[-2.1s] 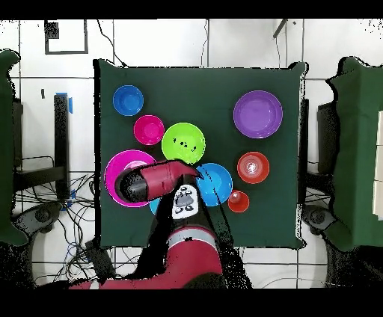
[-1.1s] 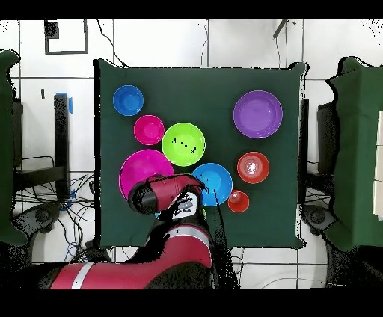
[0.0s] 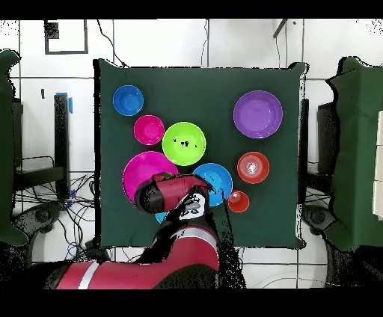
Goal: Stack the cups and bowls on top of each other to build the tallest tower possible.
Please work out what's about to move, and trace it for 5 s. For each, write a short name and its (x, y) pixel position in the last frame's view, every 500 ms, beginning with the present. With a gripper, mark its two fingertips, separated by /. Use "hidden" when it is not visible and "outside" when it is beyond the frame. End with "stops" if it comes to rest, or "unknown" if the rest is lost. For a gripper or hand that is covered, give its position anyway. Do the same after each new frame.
gripper: (168, 175)/(179, 175) (164, 170)/(175, 169) (156, 165)/(167, 164) (158, 163)/(169, 162) (161, 163)/(172, 163) (160, 164)/(171, 164) (159, 164)/(171, 164) (159, 161)/(170, 161) stops

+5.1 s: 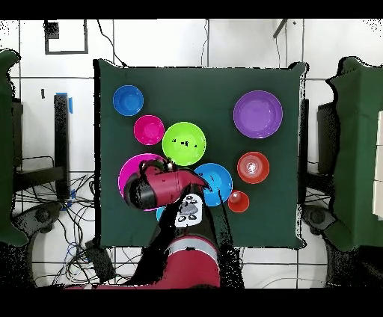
large magenta bowl: (147, 182) (133, 150) (133, 152) (132, 153) (132, 153) (131, 153) (130, 154) (130, 155) (144, 158) (147, 167) (147, 162)
small pink cup: (149, 130) (157, 112) stops
gripper: (158, 159)/(168, 158) (161, 155)/(161, 155) (162, 152)/(162, 152) (161, 152)/(161, 152) (161, 151)/(161, 151) (159, 153)/(159, 153) (157, 156)/(157, 156) (153, 155)/(153, 155) (155, 164)/(155, 164) stops

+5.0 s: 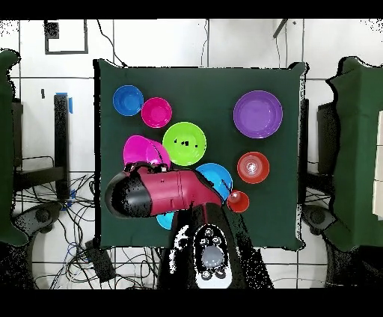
gripper: (153, 164)/(153, 164) (153, 165)/(153, 165) (149, 164)/(149, 164) (156, 169)/(156, 169) (160, 170)/(160, 170) (159, 166)/(159, 166) (158, 161)/(158, 161) (158, 158)/(158, 158) (158, 156)/(158, 156) (156, 155)/(156, 155) (153, 157)/(157, 157)

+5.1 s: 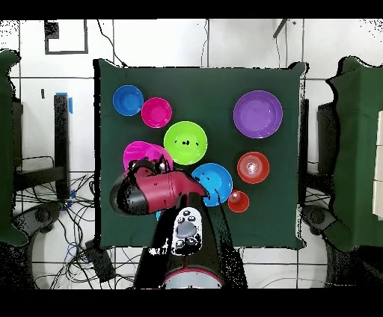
gripper: (153, 157)/(157, 157) (148, 157)/(160, 157) (147, 158)/(159, 159) (146, 165)/(159, 166) (146, 164)/(159, 166) (148, 163)/(160, 165) (148, 163)/(160, 164) (148, 167)/(159, 169) (144, 165)/(157, 166) (145, 165)/(158, 166) (165, 162)/(177, 164)

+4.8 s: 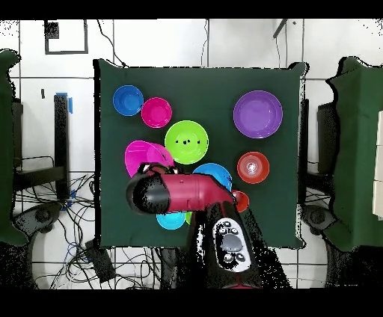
large magenta bowl: (150, 164) (148, 169) (150, 167) (150, 167) (150, 167) (150, 167) (150, 167) (151, 164) (151, 160) (157, 154) (163, 148)
lime green bowl: (187, 142) (187, 141) (191, 139) (191, 139) (191, 139) (191, 139) (191, 139) (195, 142) (198, 144) (203, 143) (208, 142)
gripper: (157, 164)/(170, 166) (171, 161)/(183, 163) (163, 159)/(175, 159) (164, 154)/(177, 154) (174, 157)/(186, 157) (176, 160)/(187, 160) (170, 157)/(181, 155) (176, 153)/(179, 153) (177, 153)/(180, 152) (179, 148)/(180, 148) (187, 146)/(187, 146)

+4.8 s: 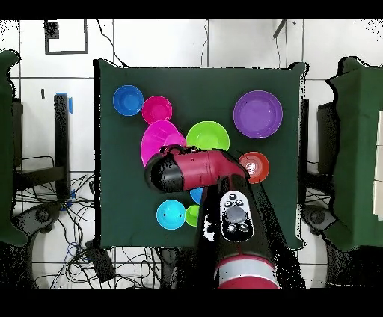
large magenta bowl: (164, 150) (163, 147) (154, 151) (152, 149) (152, 149) (154, 150) (153, 150) (157, 147) (169, 142) (167, 145) (162, 144)
gripper: (184, 147)/(184, 147) (186, 145)/(186, 145) (175, 146)/(175, 146) (174, 143)/(174, 143) (175, 145)/(175, 145) (179, 146)/(179, 146) (178, 146)/(178, 146) (183, 142)/(183, 142) (197, 140)/(197, 140) (196, 142)/(196, 142) (190, 141)/(190, 141)

